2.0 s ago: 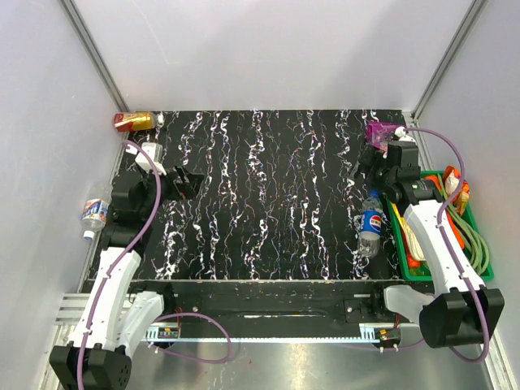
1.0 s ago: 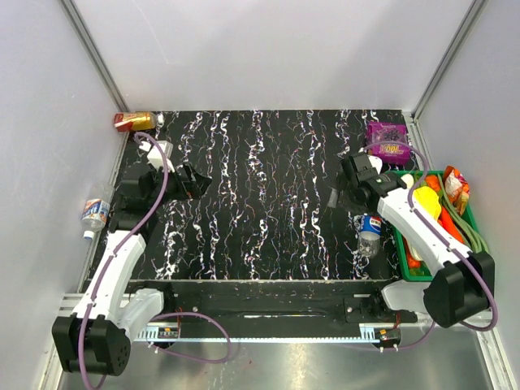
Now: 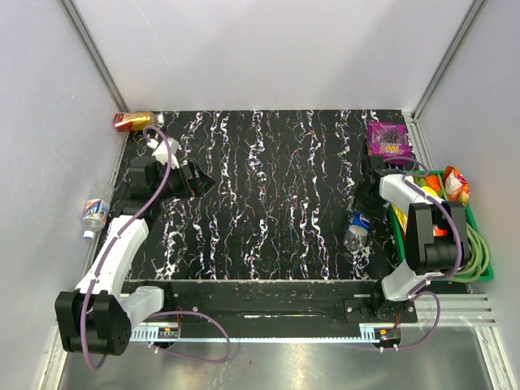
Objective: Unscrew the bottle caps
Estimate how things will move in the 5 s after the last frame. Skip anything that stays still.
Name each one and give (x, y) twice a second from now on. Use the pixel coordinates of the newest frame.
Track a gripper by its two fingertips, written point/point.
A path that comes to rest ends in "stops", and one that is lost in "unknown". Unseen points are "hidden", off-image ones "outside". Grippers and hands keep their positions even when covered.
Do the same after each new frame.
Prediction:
Pepsi bottle with blue cap: (361, 223) (347, 208) (300, 192) (258, 190) (228, 189) (223, 188) (222, 188) (227, 181) (233, 174) (243, 176) (253, 180)
robot's left gripper: (194, 183)/(215, 181) (196, 178)/(216, 176) (200, 165)/(218, 166) (203, 166)/(220, 168) (209, 185)/(231, 182) (208, 194)/(232, 196) (213, 197)/(232, 199) (222, 199)/(233, 200) (228, 174)/(238, 180) (246, 189)/(252, 196) (253, 190)/(258, 198)
robot's right gripper: (353, 217)/(370, 224) (339, 202)/(352, 208) (300, 169)/(318, 173) (280, 150)/(301, 154) (285, 164)/(308, 167) (287, 169)/(311, 172) (288, 172)/(312, 175) (288, 171)/(312, 173) (280, 158)/(300, 160) (268, 134)/(278, 134) (261, 138)/(264, 137)

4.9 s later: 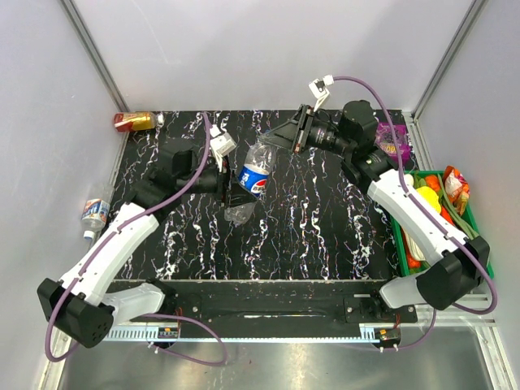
Pepsi bottle with blue cap: (253, 180) (253, 181) (255, 178) (257, 177) (258, 177) (255, 178) (246, 179) (238, 180) (234, 175) (239, 170) (246, 170)
robot's left gripper: (253, 190)/(258, 198) (237, 170)/(254, 189) (231, 153)/(243, 173) (247, 172)/(250, 193) (261, 189)/(259, 208) (263, 196)/(261, 206) (257, 196)/(260, 205) (235, 197)/(245, 204) (215, 191)/(229, 197) (222, 185)/(236, 192) (229, 184)/(243, 191)
robot's right gripper: (261, 138)/(263, 138) (261, 140)/(264, 139) (261, 136)/(263, 132) (263, 136)/(264, 131) (263, 135)/(263, 130) (262, 134)/(263, 129) (262, 132)/(270, 120) (265, 129)/(283, 129) (256, 139)/(276, 147) (251, 131)/(267, 139) (253, 127)/(267, 134)

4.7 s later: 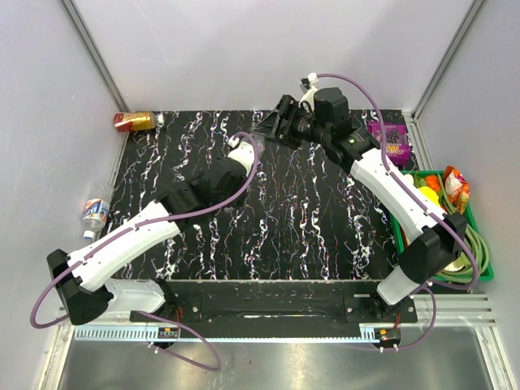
Pepsi bottle with blue cap: (244, 169) (247, 170) (250, 170) (250, 170) (251, 171) (254, 174) (257, 176) (262, 181) (266, 186) stops
robot's left gripper: (227, 183)/(241, 190) (230, 184)/(244, 191) (233, 184)/(247, 191) (235, 184)/(248, 192) (235, 184)/(248, 192) (238, 189)/(252, 196) (244, 192)/(257, 200) (258, 199)/(266, 207) (273, 208)/(272, 217) (273, 214)/(268, 224) (270, 210)/(267, 221)
robot's right gripper: (252, 130)/(266, 137) (255, 125)/(268, 132) (260, 125)/(266, 128) (258, 123)/(269, 128) (264, 126)/(268, 128) (267, 131)/(272, 133) (267, 132)/(272, 133) (265, 132)/(270, 132) (269, 131)/(271, 128) (271, 136)/(272, 131) (279, 135)/(288, 118)

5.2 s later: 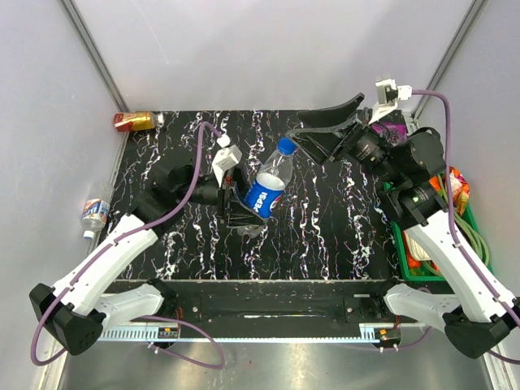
Pepsi bottle with blue cap: (266, 188) (257, 181) (246, 175) (241, 173) (245, 173) (247, 174) (247, 174) (248, 176) (253, 175) (259, 180) (263, 190)
robot's left gripper: (269, 209)/(267, 221) (255, 197)/(261, 208) (231, 191)/(244, 200) (219, 186)/(233, 194) (224, 185)/(237, 194) (225, 186)/(239, 195) (226, 187)/(240, 195) (228, 189)/(242, 197) (240, 190)/(253, 199) (254, 197)/(262, 207) (269, 209)/(269, 220)
robot's right gripper: (288, 129)/(299, 113) (277, 126)/(292, 118) (264, 127)/(280, 126) (262, 133)/(274, 136) (260, 131)/(267, 134) (262, 133)/(266, 135) (264, 132)/(268, 134) (264, 134)/(268, 135) (268, 132)/(272, 133) (265, 134)/(269, 132) (270, 140)/(270, 135)

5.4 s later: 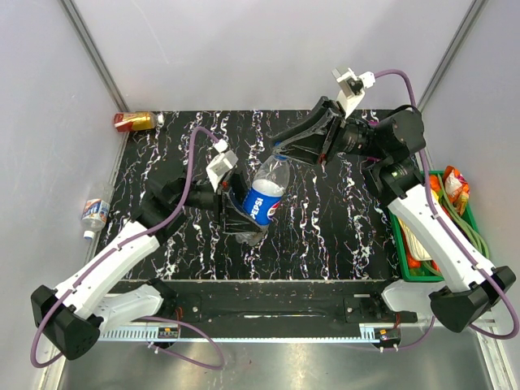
Pepsi bottle with blue cap: (265, 197) (263, 196) (260, 189) (256, 182) (252, 177) (250, 174) (249, 170) (253, 168) (258, 171) stops
robot's left gripper: (269, 216)/(265, 228) (267, 215)/(264, 227) (263, 211)/(263, 223) (252, 198)/(259, 207) (244, 194)/(252, 203) (242, 194)/(252, 204) (228, 187)/(241, 195) (232, 186)/(244, 194) (235, 185)/(248, 194) stops
robot's right gripper: (272, 147)/(271, 140) (275, 152)/(274, 130) (287, 138)/(291, 119) (283, 131)/(294, 125) (277, 130)/(289, 130) (275, 129)/(287, 132) (274, 135)/(291, 143) (274, 134)/(287, 142) (275, 135)/(284, 141) stops

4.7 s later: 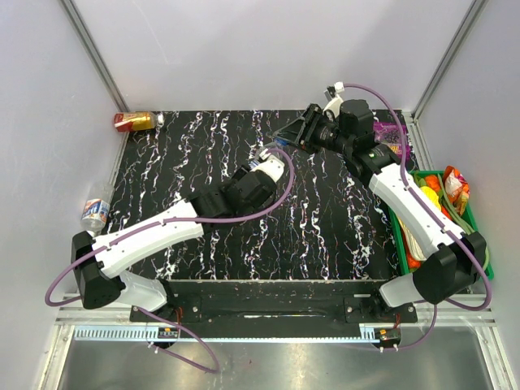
Pepsi bottle with blue cap: (259, 171) (259, 171) (260, 175) (263, 181) (267, 189) (270, 196) (265, 191) (256, 184) (247, 180) stops
robot's left gripper: (237, 186)/(249, 195) (237, 187)/(249, 196) (242, 193)/(254, 201) (258, 202)/(267, 210) (274, 217)/(273, 226) (274, 220)/(271, 229) (265, 211)/(268, 221) (246, 202)/(254, 211) (226, 196)/(237, 204) stops
robot's right gripper: (276, 134)/(283, 139) (277, 136)/(282, 139) (276, 137)/(281, 140) (277, 139)/(281, 139) (283, 144)/(283, 140) (283, 146)/(284, 137) (285, 132)/(291, 121) (289, 123)/(300, 118) (280, 128)/(295, 133) (271, 135)/(285, 145) (265, 140)/(276, 147)

